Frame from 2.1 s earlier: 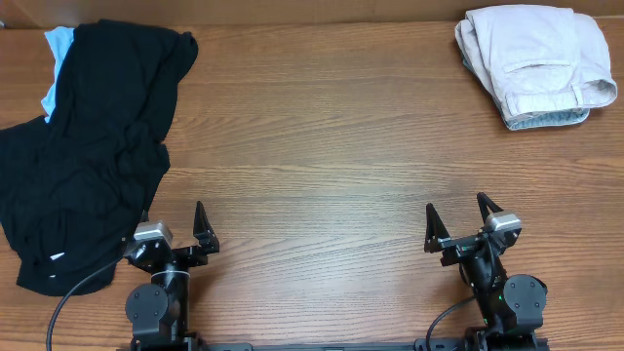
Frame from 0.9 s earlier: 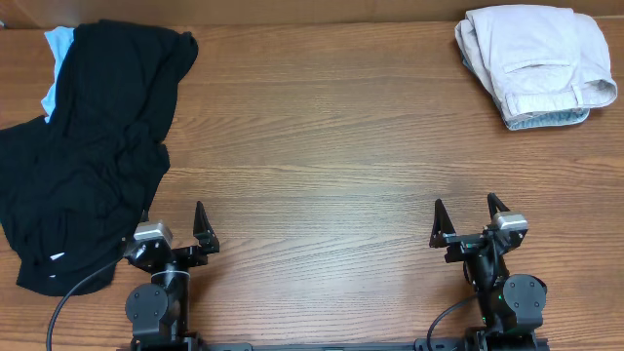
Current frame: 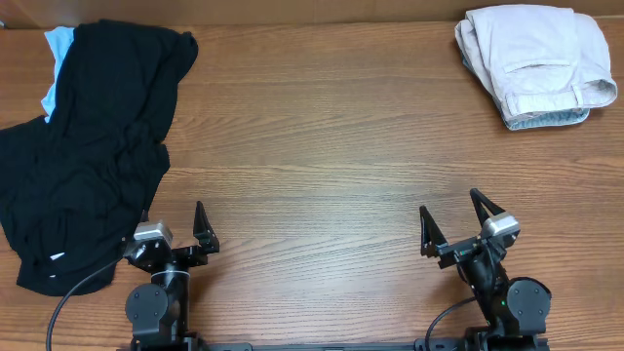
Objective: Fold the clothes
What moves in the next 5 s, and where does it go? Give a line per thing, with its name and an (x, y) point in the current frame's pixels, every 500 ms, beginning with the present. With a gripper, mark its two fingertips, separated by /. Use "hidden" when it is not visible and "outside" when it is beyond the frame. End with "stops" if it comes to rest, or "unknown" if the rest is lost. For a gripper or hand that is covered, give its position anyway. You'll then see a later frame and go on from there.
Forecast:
black T-shirt: (97, 139) (97, 139) (97, 139) (97, 139) (97, 139) (97, 139) (97, 139) (117, 140) (193, 141) (268, 142) (297, 153)
robot's left gripper: (147, 211)/(199, 203) (157, 207)/(209, 204) (146, 184)/(202, 182) (166, 166)/(214, 163) (144, 174)/(191, 172) (106, 175)/(149, 168) (132, 190)/(143, 189) (140, 184)/(140, 184) (189, 78)/(189, 78) (380, 86)/(380, 86) (425, 78)/(444, 93)
robot's right gripper: (422, 208)/(471, 191) (418, 210)/(465, 191) (424, 182)/(472, 167) (403, 140)/(443, 134) (384, 146)/(416, 143) (389, 147)/(423, 147) (394, 152)/(431, 154) (395, 152)/(431, 154) (395, 154)/(431, 159) (411, 166)/(442, 184) (452, 166)/(481, 191)

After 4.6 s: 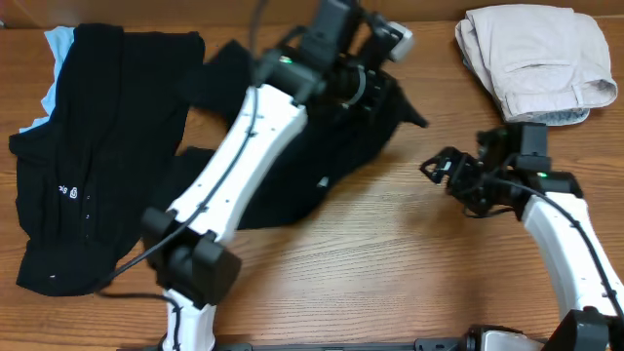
black T-shirt: (283, 142) (301, 156) (310, 163) (310, 163) (322, 165) (372, 175) (392, 179) (392, 179) (392, 179) (363, 172) (333, 164)
robot's left gripper: (399, 93)/(399, 93) (413, 67)/(445, 91) (256, 51)/(294, 57) (221, 54)/(260, 56) (206, 60)/(249, 64) (200, 76)/(244, 79) (225, 108)/(255, 108) (239, 110)/(269, 115) (236, 119)/(261, 123) (246, 126)/(247, 126) (215, 46)/(216, 46)
robot's right gripper: (423, 168)/(453, 190) (448, 165)/(478, 188) (404, 153)/(441, 165) (403, 174)/(423, 184) (429, 197)/(429, 197) (526, 181)/(527, 182) (509, 164)/(536, 196) (492, 159)/(521, 188) (493, 159)/(521, 188) (490, 165)/(519, 194) (428, 188)/(460, 207)

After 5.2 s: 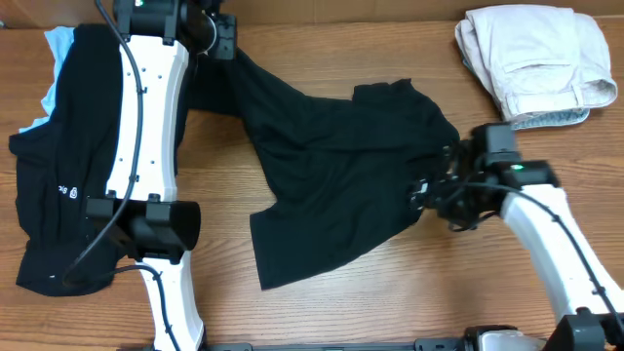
black T-shirt: (331, 164) (331, 164) (331, 164) (357, 149) (381, 134) (376, 130) (373, 127) (374, 128) (372, 130) stops
robot's left gripper: (220, 43)/(222, 44) (220, 44)/(220, 44) (216, 47)/(216, 47) (212, 69)/(212, 69) (230, 101)/(230, 101) (227, 73)/(227, 73) (225, 38)/(228, 38) (223, 70)/(226, 70) (233, 111)/(235, 111) (235, 124)/(244, 124) (203, 131)/(250, 131)
robot's right gripper: (404, 199)/(440, 213) (366, 221)/(399, 228) (384, 230)/(390, 231) (465, 169)/(465, 169) (487, 144)/(498, 152) (443, 173)/(461, 182) (428, 211)/(447, 221) (397, 228)/(417, 238) (384, 222)/(406, 232) stops

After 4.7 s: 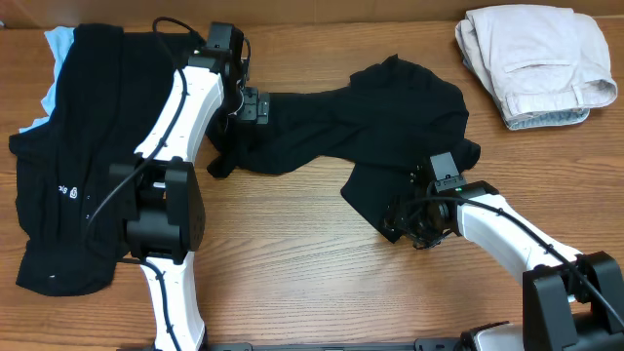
robot's left gripper: (221, 117)/(263, 118) (187, 137)/(238, 136) (186, 167)/(235, 168) (202, 169)/(241, 176) (201, 160)/(221, 165) (214, 165)/(227, 168) (224, 181)/(224, 181) (228, 176)/(229, 176) stops
robot's right gripper: (384, 221)/(408, 232) (384, 220)/(408, 231) (383, 220)/(408, 231) (383, 220)/(409, 231) (382, 220)/(409, 231) (382, 220)/(409, 232) (382, 219)/(409, 231) (376, 236)/(398, 244) (388, 232)/(405, 240) (392, 228)/(402, 232) (409, 235)/(409, 235)

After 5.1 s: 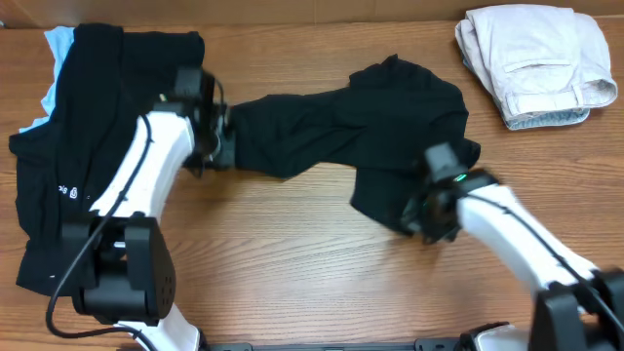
black T-shirt: (371, 133) (357, 98) (357, 114) (330, 192) (310, 225) (326, 186) (339, 156) (339, 163) (339, 167) stops
robot's left gripper: (222, 155)/(223, 155) (180, 41)/(180, 41) (113, 6)/(114, 6) outside (120, 30)/(121, 30) (198, 47)/(198, 47) (205, 50)/(205, 50) (196, 86)/(196, 86) (201, 105)/(201, 105) (200, 108)/(201, 108) (199, 123)/(209, 124)
robot's right gripper: (422, 219)/(422, 219) (572, 105)/(572, 105) outside outside outside (507, 36)/(507, 36) (480, 46)/(480, 46) (472, 99)/(472, 99) (477, 132)/(477, 132) (464, 172)/(465, 173) (458, 177)/(463, 179)

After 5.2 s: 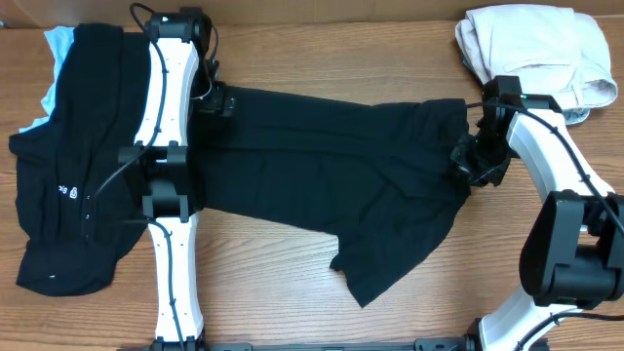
robot's left gripper: (186, 118)/(228, 122) (197, 85)/(241, 87) (146, 30)/(209, 31) (177, 134)/(227, 130) (159, 185)/(196, 167) (165, 202)/(193, 185) (173, 191)/(180, 186) (177, 189)/(177, 188) (177, 189)/(177, 189) (177, 193)/(177, 192) (175, 198)/(175, 198)
robot's right gripper: (454, 174)/(466, 180) (453, 145)/(477, 157) (466, 184)/(500, 201) (425, 234)/(454, 253) (407, 240)/(437, 256) (402, 239)/(433, 255) (400, 240)/(431, 255) (375, 266)/(403, 276) (365, 291)/(387, 297) (371, 306)/(371, 306) (400, 292)/(400, 292)

